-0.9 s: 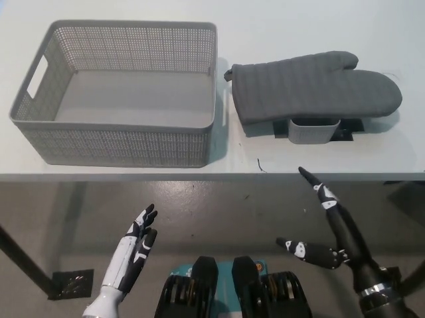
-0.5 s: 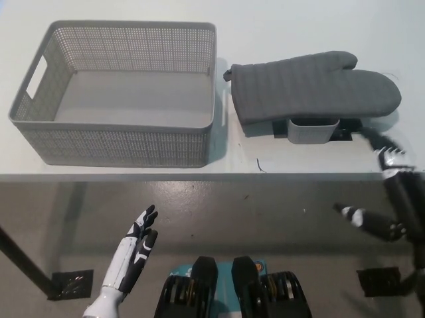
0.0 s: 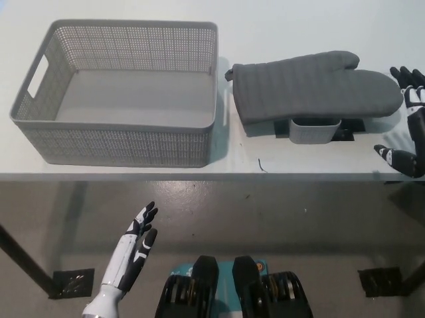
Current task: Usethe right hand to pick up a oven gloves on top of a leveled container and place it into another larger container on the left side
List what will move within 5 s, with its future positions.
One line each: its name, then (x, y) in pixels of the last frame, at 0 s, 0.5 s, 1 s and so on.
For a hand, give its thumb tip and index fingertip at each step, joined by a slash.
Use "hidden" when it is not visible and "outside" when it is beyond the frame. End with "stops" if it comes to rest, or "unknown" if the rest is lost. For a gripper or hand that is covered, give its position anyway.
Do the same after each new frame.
gray oven mitt: (311, 89) (311, 89) (311, 89) (310, 87) (307, 83) (311, 68) (327, 26) hidden hidden (86, 12) (86, 47)
left robot hand: (155, 229)/(153, 202) (154, 229)/(153, 200) (154, 229)/(152, 200) (153, 229)/(152, 199) (153, 230)/(152, 200) (153, 230)/(152, 201) (154, 228)/(152, 199) (152, 233)/(151, 203) (152, 237)/(150, 208) stops
right robot hand: (375, 147)/(391, 68) (369, 139)/(377, 64) (358, 128)/(371, 54) (347, 115)/(356, 48) (341, 98)/(338, 59) (342, 87)/(337, 63) (351, 46)/(351, 22) outside outside (137, 26)/(124, 0) (132, 60)/(110, 6)

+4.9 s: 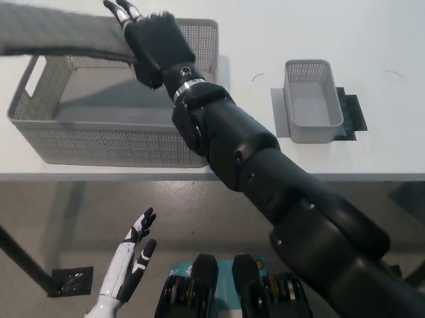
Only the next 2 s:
gray oven mitt: (78, 36) (116, 94) (123, 113) stops
left robot hand: (154, 240)/(152, 208) (154, 240)/(152, 209) (154, 243)/(152, 213) (154, 247)/(152, 218) (155, 250)/(152, 221)
right robot hand: (129, 55)/(105, 2) (143, 81)/(130, 24) (140, 18)/(160, 4) outside (375, 130)/(424, 86)

